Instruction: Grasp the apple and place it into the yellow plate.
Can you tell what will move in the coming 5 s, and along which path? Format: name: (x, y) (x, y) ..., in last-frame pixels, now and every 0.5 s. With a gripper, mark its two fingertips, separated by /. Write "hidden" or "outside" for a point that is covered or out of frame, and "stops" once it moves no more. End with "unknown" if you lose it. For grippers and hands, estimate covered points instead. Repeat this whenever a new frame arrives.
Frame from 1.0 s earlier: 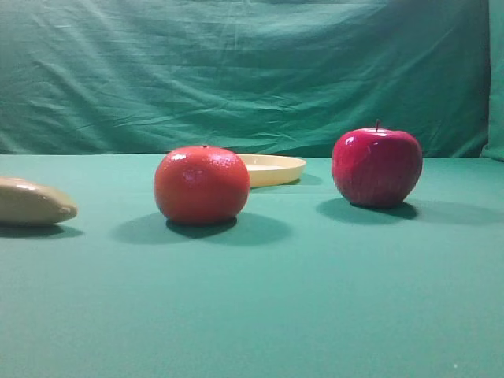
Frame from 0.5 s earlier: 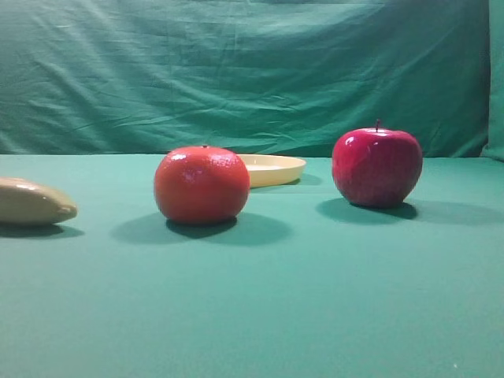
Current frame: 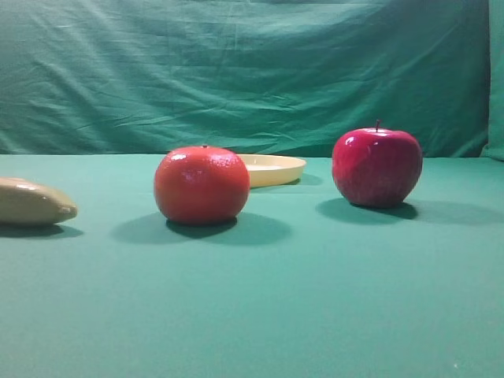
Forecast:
red apple: (377, 168) (377, 168) (377, 168) (377, 168) (377, 168) (377, 168) (377, 168) (357, 128) (334, 85) (287, 60) (251, 124)
black robot gripper: outside outside outside outside outside (461, 17)/(502, 19) (370, 79)/(440, 78) (333, 79)/(402, 76) (302, 72)/(366, 68) (254, 65)/(312, 60) (221, 119)/(280, 111)

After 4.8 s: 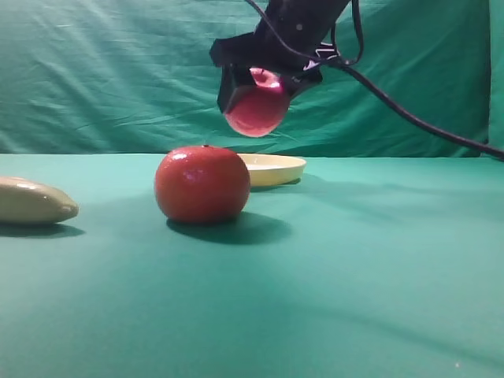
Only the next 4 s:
red apple: (256, 102) (245, 145) (218, 144) (204, 143) (199, 143) (199, 143) (204, 143) stops
black robot gripper: (224, 111)/(280, 104) (217, 126)/(281, 118) outside outside outside outside outside outside outside

